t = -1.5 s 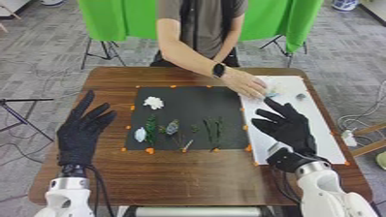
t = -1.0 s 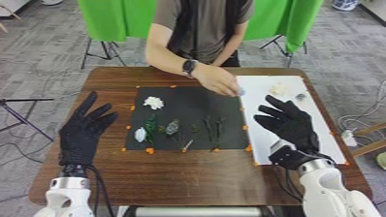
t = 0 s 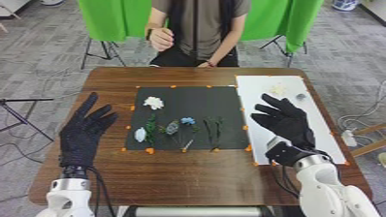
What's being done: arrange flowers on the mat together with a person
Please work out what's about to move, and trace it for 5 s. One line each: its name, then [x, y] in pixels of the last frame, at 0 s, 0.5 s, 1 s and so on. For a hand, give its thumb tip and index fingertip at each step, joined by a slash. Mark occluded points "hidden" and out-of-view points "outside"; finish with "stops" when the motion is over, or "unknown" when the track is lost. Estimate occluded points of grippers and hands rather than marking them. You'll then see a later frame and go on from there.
right black-gloved robot hand: [285, 99]/[262, 95] [299, 95]/[279, 95] [312, 91]/[296, 95] [306, 92]/[296, 92] [303, 95]/[296, 92] [300, 98]/[291, 101] [299, 98]/[289, 100] [294, 93]/[286, 93] [261, 82]/[253, 81] [225, 100]/[217, 99] [216, 109]/[208, 108]
human hand with watch on the left: [172, 34]/[173, 40] [182, 47]/[182, 54] [192, 60]/[190, 68] stops

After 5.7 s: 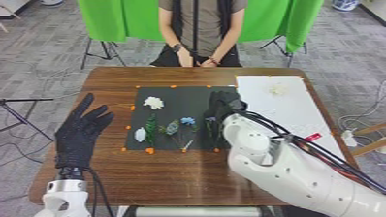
cream daisy with yellow centre: [278, 90] hidden [278, 90] [278, 90] [278, 90] [260, 104] [238, 121] [229, 128] stops
left black-gloved robot hand: [72, 113]/[91, 94] [71, 117]/[90, 98] [73, 119]/[91, 100] [73, 121]/[91, 101] [78, 124]/[97, 105] [79, 123]/[99, 105] stops
right black-gloved robot hand: [214, 116]/[205, 115] [242, 72]/[218, 72] [273, 88]/[247, 87] [285, 105]/[260, 100] [282, 108]/[258, 103] [278, 107]/[254, 103] [275, 106]/[251, 103] [274, 106]/[250, 102] [274, 106]/[250, 102] [272, 106]/[249, 102] [270, 107]/[247, 103]
human hand with watch on the left: [192, 60]/[190, 68] [192, 60]/[190, 68] [192, 60]/[190, 68] [192, 53]/[194, 58] [258, 71]/[265, 80] [246, 68]/[253, 78] [212, 58]/[217, 68] [192, 42]/[195, 50] [192, 62]/[189, 68] stops

